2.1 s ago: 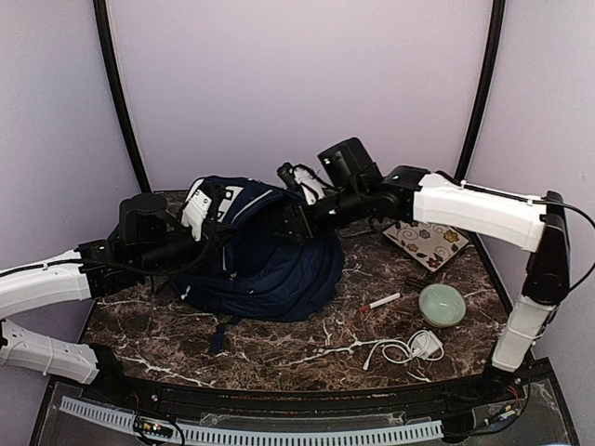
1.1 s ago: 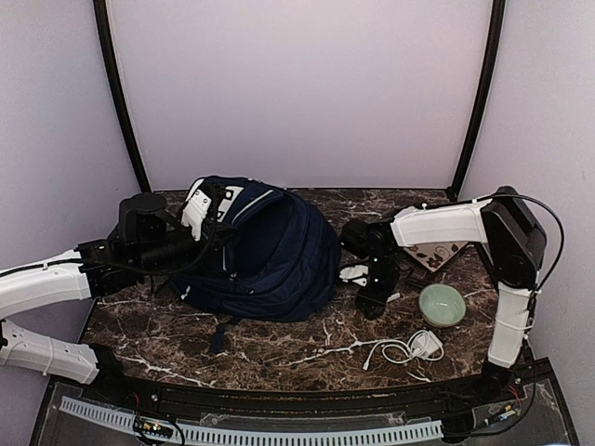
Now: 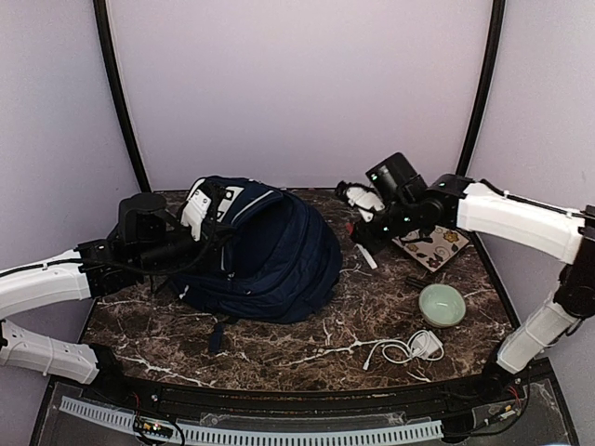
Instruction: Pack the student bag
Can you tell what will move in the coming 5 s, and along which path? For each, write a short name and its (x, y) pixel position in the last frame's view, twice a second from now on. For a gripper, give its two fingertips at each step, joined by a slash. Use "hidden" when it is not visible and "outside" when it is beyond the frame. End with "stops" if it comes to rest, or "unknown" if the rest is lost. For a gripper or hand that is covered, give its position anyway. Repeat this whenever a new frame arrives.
white marker with red cap: (362, 246) (281, 237) (258, 238) hidden hidden hidden hidden hidden hidden hidden hidden
black highlighter with blue cap: (421, 284) hidden hidden (421, 284) (421, 284) (421, 284) (403, 292) (383, 295) (369, 263) (288, 235) (241, 236)
robot's right gripper: (353, 240)/(356, 237) (281, 222)/(283, 222) (251, 220)/(262, 224) (307, 214)/(328, 211) (406, 256)/(433, 250) (408, 288)/(435, 281) (393, 293)/(406, 288) (371, 295)/(383, 290) (364, 265)/(371, 263) (269, 237)/(275, 239) (239, 226)/(253, 229)

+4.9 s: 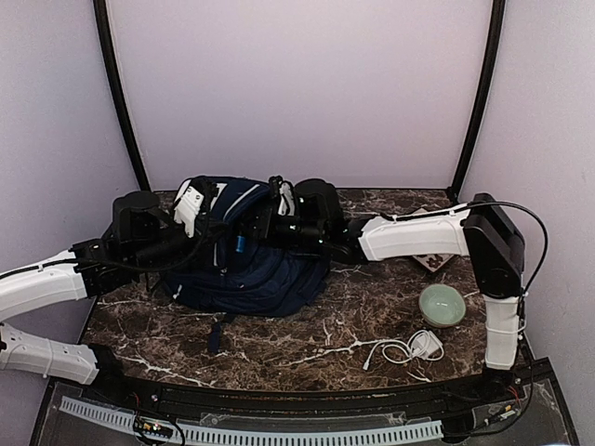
black highlighter with blue cap: (243, 233) (237, 243) stops
white charger with cable: (412, 348) (412, 348) (412, 348) (411, 348) (408, 348) (405, 348) (402, 348) (378, 342) (306, 282) (254, 246) (242, 239)
robot's right gripper: (238, 225)/(246, 228) (260, 222)/(281, 220) (354, 289)/(379, 279) (404, 339)/(435, 329) (411, 355)/(444, 349) (409, 343)/(443, 341) (400, 345)/(423, 341) (373, 338)/(394, 333) (303, 287)/(320, 285) (243, 228)/(259, 232) (237, 213)/(258, 216)

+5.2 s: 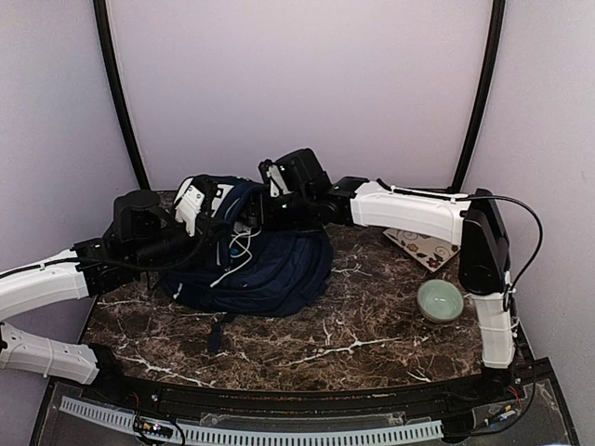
robot's right gripper: (239, 215)/(264, 216) (256, 210)/(277, 210) (242, 250)/(254, 251) (238, 254)/(245, 254) (239, 244)/(248, 242) (236, 297)/(237, 275) (232, 285)/(232, 269) (228, 276)/(228, 270) (235, 270)/(235, 270) (254, 267)/(254, 266) (253, 267)/(254, 265)

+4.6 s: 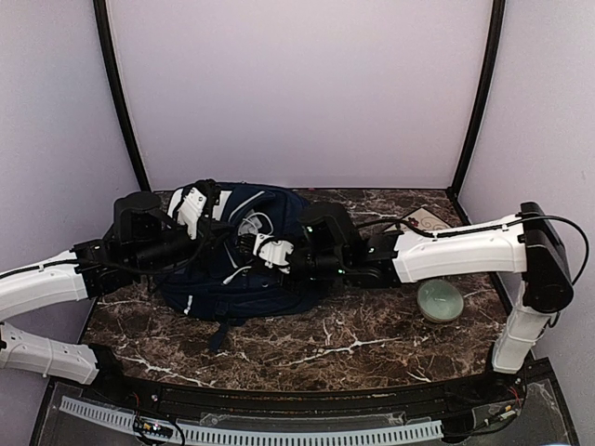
white charger with cable: (250, 234) (248, 236) (245, 238) (244, 238) (246, 237) (250, 234) (254, 242) (255, 243) (259, 244) (261, 250) (260, 253)
robot's left gripper: (228, 225)/(231, 227) (229, 225)/(231, 228) (229, 227)/(232, 229) (231, 231)/(233, 234) (232, 231)/(234, 234) (234, 231)/(237, 234) (250, 238)/(252, 240) (250, 238)/(253, 240) (253, 240)/(255, 242) (258, 247)/(260, 249) (258, 247)/(260, 249)
robot's right gripper: (254, 268)/(254, 267) (252, 266)/(253, 263) (263, 230)/(263, 230) (245, 223)/(245, 223) (249, 221)/(259, 220) (271, 214)/(284, 212) (257, 236)/(263, 237) (255, 223)/(260, 227) (279, 216)/(287, 220) (287, 237)/(296, 240) (270, 250)/(275, 252)

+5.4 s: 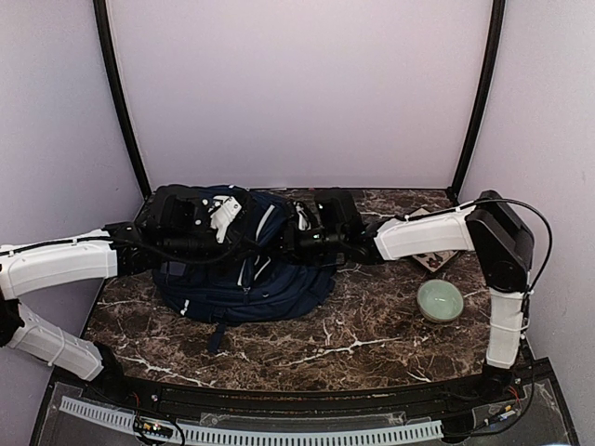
robot's left gripper: (258, 248)/(260, 250) (266, 256)/(268, 258) (262, 246)/(278, 270) (216, 211)/(241, 241) (228, 260)/(239, 276) (234, 252)/(254, 268) (235, 253)/(255, 271) (240, 253)/(257, 272) (263, 261)/(268, 291) (262, 264)/(263, 267) (261, 270)/(262, 274)
robot's right gripper: (261, 252)/(262, 253) (268, 249)/(269, 249) (298, 235)/(306, 238) (298, 264)/(309, 267) (310, 243)/(313, 244) (315, 227)/(327, 225) (280, 283)/(294, 277) (288, 277)/(289, 277) (287, 278)/(288, 278) (298, 269)/(299, 268) (315, 245)/(316, 245)

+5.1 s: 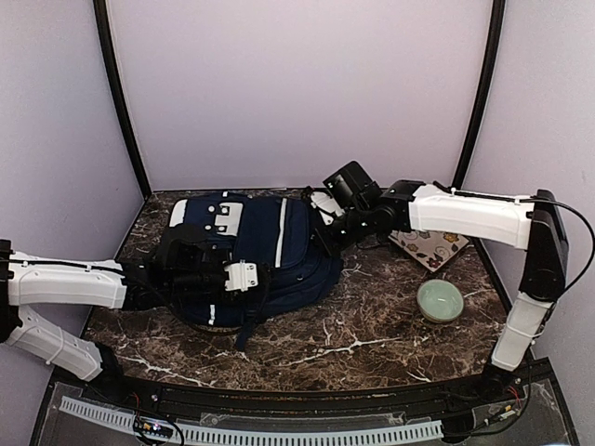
navy blue backpack: (252, 257) (259, 264) (264, 261) (268, 257) (278, 256) (283, 257) (285, 257) (285, 256) (283, 255) (275, 253) (271, 252)
robot's left gripper: (264, 271)/(264, 276) (270, 290)/(271, 301) (210, 297)/(224, 304) (185, 302)/(200, 298) (190, 223)/(211, 218) (263, 243)/(270, 272) (277, 273)/(279, 282) (275, 273)/(276, 277) (268, 279)/(269, 283) (262, 282)/(262, 287) (250, 253)/(264, 292)
robot's right gripper: (319, 242)/(319, 241) (322, 225)/(323, 224) (336, 234)/(337, 233) (325, 265)/(326, 265) (277, 293)/(278, 292) (297, 283)/(297, 283) (302, 283)/(302, 283) (347, 249)/(348, 249) (334, 240)/(334, 239) (320, 238)/(320, 237) (321, 236)/(321, 235)

